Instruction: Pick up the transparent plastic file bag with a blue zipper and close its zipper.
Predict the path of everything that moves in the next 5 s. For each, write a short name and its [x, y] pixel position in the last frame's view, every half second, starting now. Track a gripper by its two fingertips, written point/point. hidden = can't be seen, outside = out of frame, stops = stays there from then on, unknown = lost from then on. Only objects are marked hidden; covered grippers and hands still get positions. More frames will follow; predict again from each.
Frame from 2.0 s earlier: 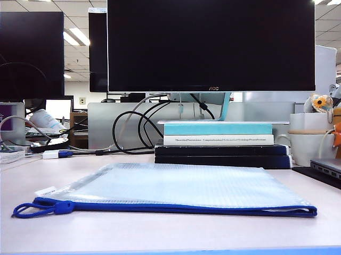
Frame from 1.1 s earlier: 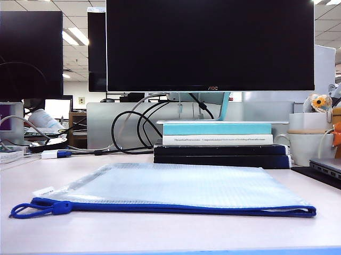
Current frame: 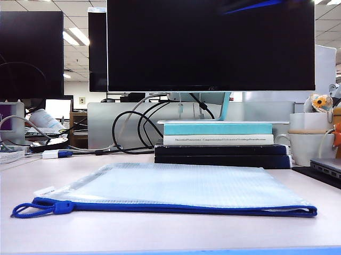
transparent file bag with blue zipper: [180, 189] [180, 189] [180, 189] [180, 189] [180, 189] [181, 189] [183, 187] [177, 164] [174, 117] [169, 115] [169, 114]
robot's left gripper: outside outside outside/[7, 38] outside/[8, 39] [0, 41]/[8, 38] [5, 55]/[13, 52] [20, 44]/[25, 42] [50, 15]/[42, 7] [94, 13]/[78, 6] [108, 25]/[100, 21] [108, 24]/[108, 24]
robot's right gripper: [218, 12]/[219, 13] [144, 92]/[145, 93] [72, 187]/[83, 182] [58, 197]/[69, 193] [50, 217]/[62, 212] [36, 216]/[39, 215] [61, 123]/[64, 123] [92, 28]/[94, 29] outside outside outside

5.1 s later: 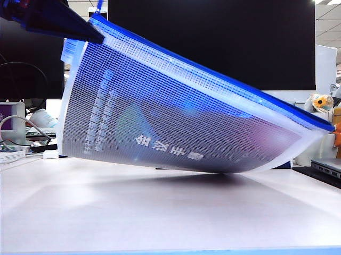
transparent file bag with blue zipper: [169, 114] [165, 112] [156, 117] [150, 124] [148, 130] [144, 158] [149, 190] stops
robot's left gripper: [108, 25]/[108, 24] [109, 25]/[108, 24] [95, 42]/[95, 42] [83, 51]/[82, 51] [86, 67]/[86, 67] [87, 96]/[86, 96] [76, 73]/[79, 63] [52, 8]/[56, 5] [10, 37]/[16, 35] outside outside
robot's right gripper: outside [232, 43]/[233, 43] [320, 90]/[322, 89] [339, 92]/outside [260, 53]/[283, 79] [260, 53]/[281, 78] [255, 33]/[269, 49] outside outside outside outside

